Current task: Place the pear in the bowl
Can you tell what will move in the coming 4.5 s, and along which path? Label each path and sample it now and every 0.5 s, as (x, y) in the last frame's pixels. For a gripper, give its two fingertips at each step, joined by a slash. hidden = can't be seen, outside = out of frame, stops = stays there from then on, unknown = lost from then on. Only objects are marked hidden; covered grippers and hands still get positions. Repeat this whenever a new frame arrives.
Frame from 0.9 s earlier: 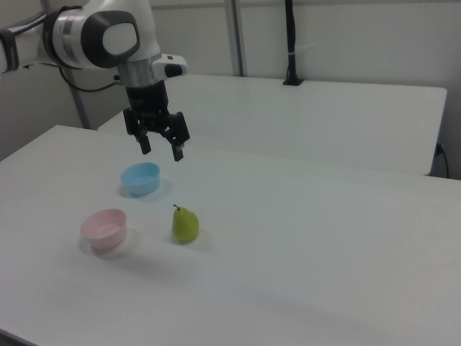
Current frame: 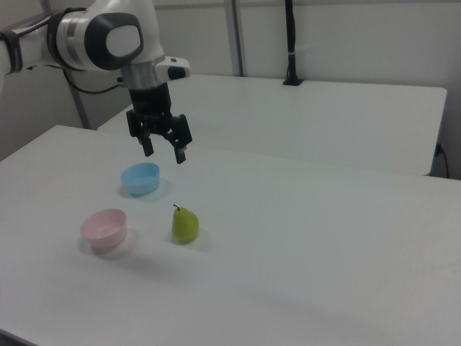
green pear: (185, 225) (185, 225) (185, 225) (185, 224) (163, 208) (130, 184) (113, 199) (102, 214) (102, 219) (102, 224)
gripper: (181, 162)/(152, 156) (176, 178)/(146, 175) (194, 210)/(165, 209) (198, 225)/(171, 225) (195, 202)/(173, 202) (143, 183)/(121, 184) (112, 193)/(89, 196) (115, 215)/(89, 218) (122, 195)/(92, 198) (154, 161)/(127, 157)

